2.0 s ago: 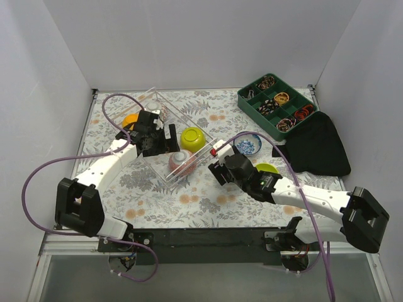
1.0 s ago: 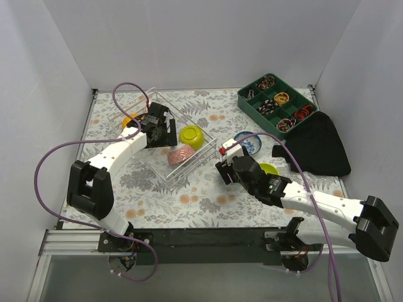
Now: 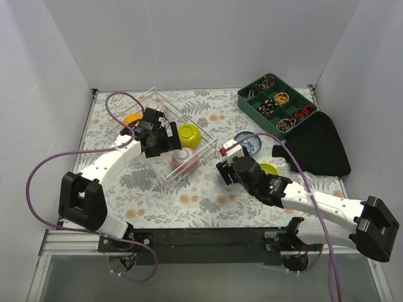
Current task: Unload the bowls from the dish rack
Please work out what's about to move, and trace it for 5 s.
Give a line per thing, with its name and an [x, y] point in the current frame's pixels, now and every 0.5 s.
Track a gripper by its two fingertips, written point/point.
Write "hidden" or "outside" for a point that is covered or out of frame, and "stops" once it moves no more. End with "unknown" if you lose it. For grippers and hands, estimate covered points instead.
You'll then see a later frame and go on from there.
pink patterned bowl: [185, 160] [185, 160] [189, 160] [191, 159] [191, 157] [189, 154] [188, 151] [187, 148] [187, 146] [181, 144] [174, 137]
lime green bowl: [188, 136] [188, 136] [188, 135] [188, 135] [188, 134] [185, 130] [181, 128] [178, 125] [177, 125] [175, 123] [174, 122]
robot's left gripper: [160, 154]/[181, 148] [166, 161]/[184, 151] [174, 164]/[190, 153] [177, 166]/[191, 152] [178, 164]/[190, 151] [176, 160]/[188, 148] [177, 158]/[185, 145] [176, 157]/[184, 143] [178, 155]/[184, 142] [170, 150]/[178, 139] [162, 140]/[175, 134]

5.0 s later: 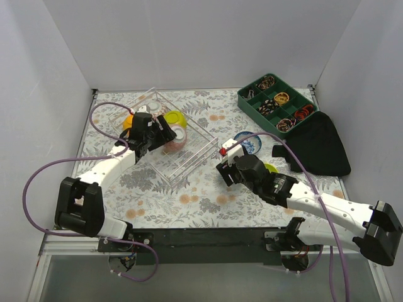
pink patterned bowl: [174, 137] [179, 132] [192, 137] [205, 142] [212, 144] [219, 146] [233, 135] [246, 134] [250, 139] [247, 142] [247, 142]
robot's left gripper: [162, 141]/[175, 134] [165, 130]/[180, 135] [182, 127]/[193, 141] [195, 130]/[203, 148] [200, 133]/[205, 152] [203, 136]/[207, 155] [188, 125]/[205, 146] [166, 134]/[189, 139] [163, 142]/[186, 143] stops
robot's right gripper: [222, 170]/[235, 159] [222, 166]/[235, 153] [220, 151]/[230, 136] [211, 139]/[215, 124] [208, 146]/[208, 137] [210, 146]/[210, 146] [225, 136]/[225, 136] [242, 139]/[242, 139] [243, 140]/[243, 140] [237, 144]/[241, 142] [235, 139]/[246, 134]

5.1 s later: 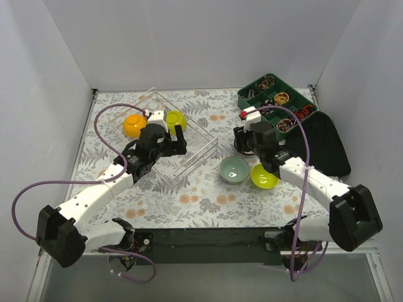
lime green bowl: [174, 122] [174, 122] [174, 122] [174, 122] [174, 122] [172, 123] [169, 124] [182, 120] [199, 124] [215, 143] [226, 153]
robot's left gripper: [163, 143]/[185, 142] [152, 135]/[168, 123] [156, 136]/[168, 120] [162, 134]/[170, 117] [164, 132]/[170, 118] [163, 131]/[168, 120] [154, 130]/[162, 121] [163, 117]/[176, 117] [185, 115]/[196, 128] [207, 133]/[211, 150] [215, 141]/[218, 158]
robot's right gripper: [236, 139]/[248, 134] [242, 145]/[259, 139] [246, 154]/[263, 148] [246, 155]/[264, 148] [246, 157]/[262, 150] [245, 159]/[262, 151] [243, 160]/[259, 152] [233, 153]/[247, 144] [217, 140]/[227, 130] [218, 138]/[224, 127] [219, 153]/[219, 147]

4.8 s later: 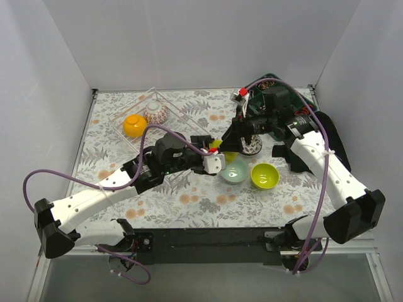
lime green bowl: [224, 152] [229, 157] [243, 164] [256, 171] [266, 175] stops
robot's left gripper: [214, 140]/[217, 158] [217, 145]/[219, 162] [209, 135]/[219, 160] [180, 126]/[202, 137] [166, 130]/[189, 133] [158, 128]/[181, 128] [139, 121]/[162, 122] [131, 125]/[152, 127] [131, 121]/[150, 124] [129, 121]/[146, 126] [130, 121]/[142, 126]
robot's right gripper: [217, 148]/[221, 138] [221, 157]/[221, 156] [235, 157]/[235, 157] [255, 171]/[255, 171] [254, 170]/[258, 168] [251, 167]/[261, 164] [248, 160]/[265, 154] stops

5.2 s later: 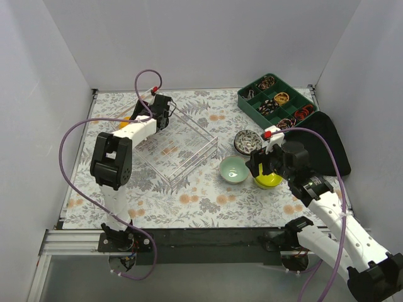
orange bowl: [132, 125] [140, 129] [152, 128] [168, 117] [189, 121] [197, 124] [208, 129] [232, 145] [243, 169] [268, 174] [275, 171]
robot's left gripper: [131, 120]/[144, 125] [134, 121]/[149, 124] [147, 121]/[163, 119] [162, 111]/[176, 104] [182, 120]/[192, 110] [190, 126]/[199, 116] [188, 127]/[201, 116] [163, 123]/[185, 118] [157, 127]/[180, 124] [157, 129]/[180, 127] [157, 130]/[180, 128]
robot's right gripper: [246, 162]/[262, 154] [243, 163]/[257, 155] [232, 165]/[243, 154] [216, 146]/[224, 134] [196, 137]/[203, 125] [193, 133]/[195, 131] [205, 139]/[205, 139] [228, 158]/[228, 158] [235, 185]/[235, 185] [259, 171]/[259, 171] [260, 173]/[261, 173]

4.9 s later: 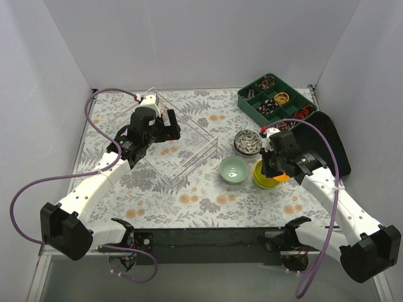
red and white patterned bowl: [157, 113] [157, 113] [157, 113] [157, 113] [157, 113] [157, 113] [157, 113] [157, 112] [154, 114] [149, 115] [165, 120]
robot's left gripper: [157, 130]/[180, 128] [157, 130]/[180, 128] [160, 128]/[181, 123] [143, 125]/[157, 110] [143, 125]/[153, 108] [143, 120]/[151, 103] [146, 122]/[153, 104] [147, 117]/[152, 105] [143, 120]/[150, 109] [135, 116]/[147, 109] [155, 110]/[170, 114]
robot's right gripper: [263, 171]/[263, 171] [255, 174]/[263, 172] [250, 163]/[267, 158] [248, 161]/[265, 155] [245, 164]/[261, 156] [244, 166]/[259, 156] [244, 167]/[258, 157] [244, 167]/[258, 157] [243, 167]/[257, 157] [240, 167]/[253, 157] [232, 159]/[243, 149]

